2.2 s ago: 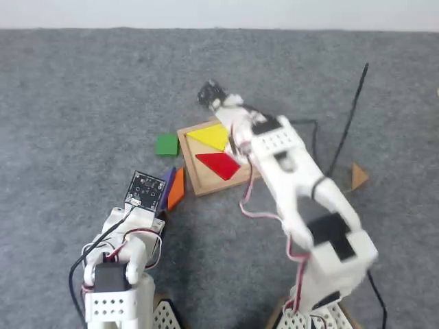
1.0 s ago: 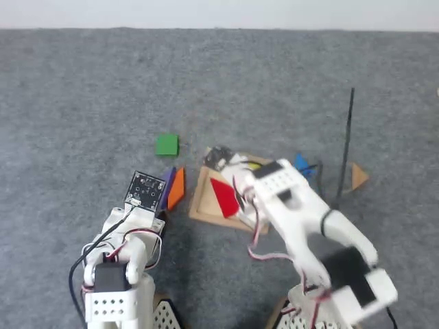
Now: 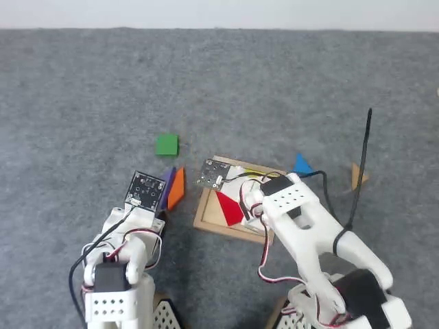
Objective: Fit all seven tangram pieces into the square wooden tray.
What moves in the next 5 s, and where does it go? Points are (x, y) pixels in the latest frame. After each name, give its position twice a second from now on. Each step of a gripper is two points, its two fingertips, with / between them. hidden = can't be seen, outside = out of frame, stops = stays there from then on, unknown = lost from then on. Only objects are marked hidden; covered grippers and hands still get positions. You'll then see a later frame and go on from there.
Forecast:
square wooden tray: (241, 199) (241, 199) (240, 194) (236, 183) stops
large red triangle: (232, 208) (232, 208) (231, 201) (223, 162) (221, 151) (221, 152) (220, 153) (221, 157) (222, 163) hidden hidden
large yellow triangle: (249, 180) (249, 180) (248, 176) (245, 166) (244, 163) stops
right gripper: (254, 215)/(258, 208) (254, 214)/(259, 207) (254, 205)/(258, 198) (246, 175)/(250, 168) (252, 161)/(257, 155) (257, 139)/(264, 135) (223, 133)/(230, 129) (208, 139)/(215, 135) (199, 149)/(206, 145) (196, 164)/(203, 160) (194, 180)/(200, 175)

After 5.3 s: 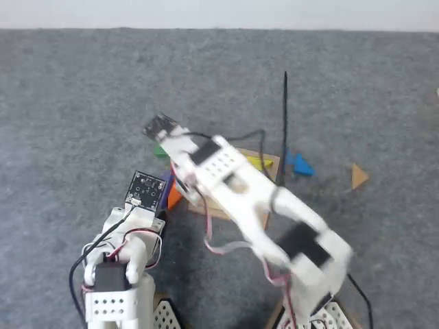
large red triangle: hidden (213, 172) (215, 175) (215, 175) (210, 211) (208, 222) stops
right gripper: (192, 190)/(198, 184) (217, 191)/(223, 186) (199, 169)/(206, 164) (198, 173)/(205, 168) (213, 197)/(219, 191) (214, 225)/(219, 219) (213, 248)/(217, 242) (214, 258)/(217, 251) (211, 263)/(214, 256) (204, 265)/(206, 258) (206, 264)/(209, 257)

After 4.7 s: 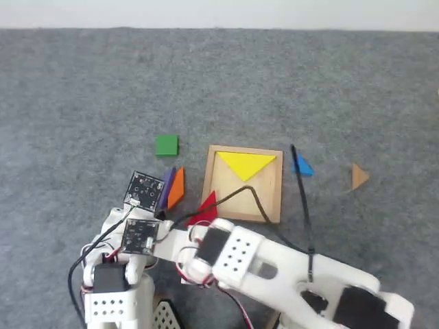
square wooden tray: (243, 184) (243, 184) (243, 184) (243, 184) (243, 184) (243, 184) (243, 184) (244, 182) (251, 167) stops
large red triangle: (207, 223) (207, 223) (207, 223) (207, 223) (207, 223) (207, 223) (208, 222) (212, 216) (222, 189) stops
large yellow triangle: (246, 162) (246, 162) (246, 162) (246, 162) (246, 162) (246, 162) (246, 162) (248, 162) (257, 148) stops
left gripper: (155, 216)/(163, 219) (155, 216)/(163, 219) (155, 216)/(163, 219) (157, 213)/(164, 216) (157, 212)/(165, 215) (177, 217)/(184, 221) (198, 227)/(205, 232) (209, 222)/(216, 226) (217, 197)/(224, 202) (222, 184)/(228, 188) (194, 197)/(201, 202)
right gripper: (200, 263)/(203, 256) (210, 264)/(213, 257) (217, 264)/(220, 257) (287, 229)/(294, 226) (313, 226)/(321, 224) (318, 229)/(325, 227) stops

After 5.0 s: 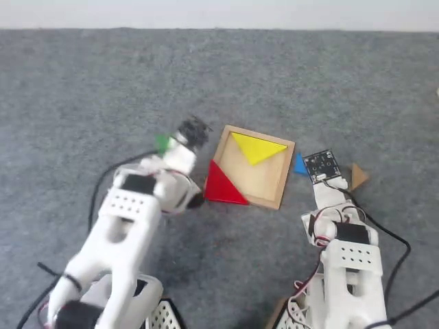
large red triangle: (222, 187) (222, 186) (225, 180) (226, 177) (228, 178) (230, 182) (233, 185) (234, 186) (232, 185) (229, 184) (226, 184)
left gripper: (194, 197)/(201, 202) (220, 211)/(227, 216) (234, 185)/(241, 190) (231, 153)/(238, 158) (211, 153)/(218, 158) (198, 170)/(204, 175) (196, 164)/(202, 168) (232, 185)/(239, 189) (241, 184)/(247, 188) (240, 176)/(247, 180) (240, 167)/(247, 172)

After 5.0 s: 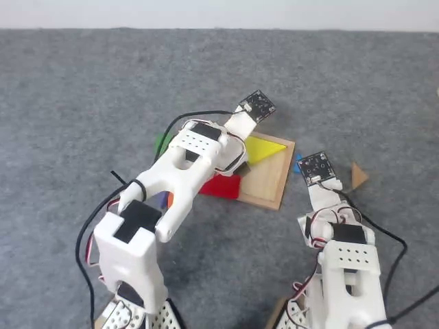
square wooden tray: (251, 167) (251, 167) (251, 167) (258, 153) (263, 145) (263, 145) (260, 148) (242, 180) stops
large red triangle: (226, 184) (225, 184) (225, 184) (235, 163) (242, 148) (246, 137) (244, 139) (224, 170) stops
large yellow triangle: (257, 148) (257, 148) (257, 148) (266, 136) (271, 129) (271, 129) (270, 132) (253, 165) stops
left gripper: (240, 167)/(247, 172) (230, 160)/(237, 164) (207, 202)/(214, 206) (220, 176)/(226, 181) (230, 155)/(237, 160) (239, 147)/(246, 151) (237, 159)/(244, 163) (215, 189)/(222, 193) (212, 165)/(218, 169) (204, 154)/(211, 158) (193, 154)/(200, 158)
right gripper: (313, 231)/(321, 229) (311, 231)/(319, 229) (311, 231)/(319, 229) (311, 231)/(319, 229) (311, 231)/(319, 229) (311, 231)/(319, 229) (311, 231)/(319, 229) (311, 231)/(319, 229) (311, 231)/(319, 229) (310, 229)/(318, 227) (303, 221)/(311, 218)

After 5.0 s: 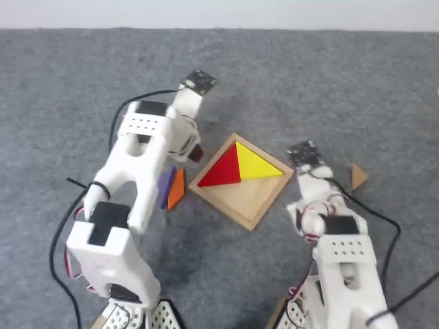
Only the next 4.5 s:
square wooden tray: (242, 180) (242, 180) (239, 178) (236, 172) (244, 173) stops
large red triangle: (224, 170) (224, 170) (222, 168) (217, 167) (223, 179) stops
large yellow triangle: (253, 165) (253, 165) (250, 162) (242, 154) (236, 155) stops
orange parallelogram: (176, 188) (176, 188) (176, 188) (176, 188) (182, 196) stops
left gripper: (193, 154)/(200, 158) (176, 142)/(183, 145) (178, 154)/(185, 158) (185, 163)/(192, 167) (199, 189)/(206, 193) (186, 177)/(193, 181) (166, 193)/(174, 196) (162, 197)/(170, 201) (162, 199)/(170, 202) (177, 215)/(184, 219)
right gripper: (303, 221)/(311, 218) (280, 217)/(287, 214) (276, 202)/(284, 198) (274, 185)/(282, 182) (268, 169)/(275, 166) (278, 171)/(285, 168) (319, 186)/(327, 184) (338, 178)/(345, 177) (321, 182)/(329, 180) (323, 205)/(331, 204)

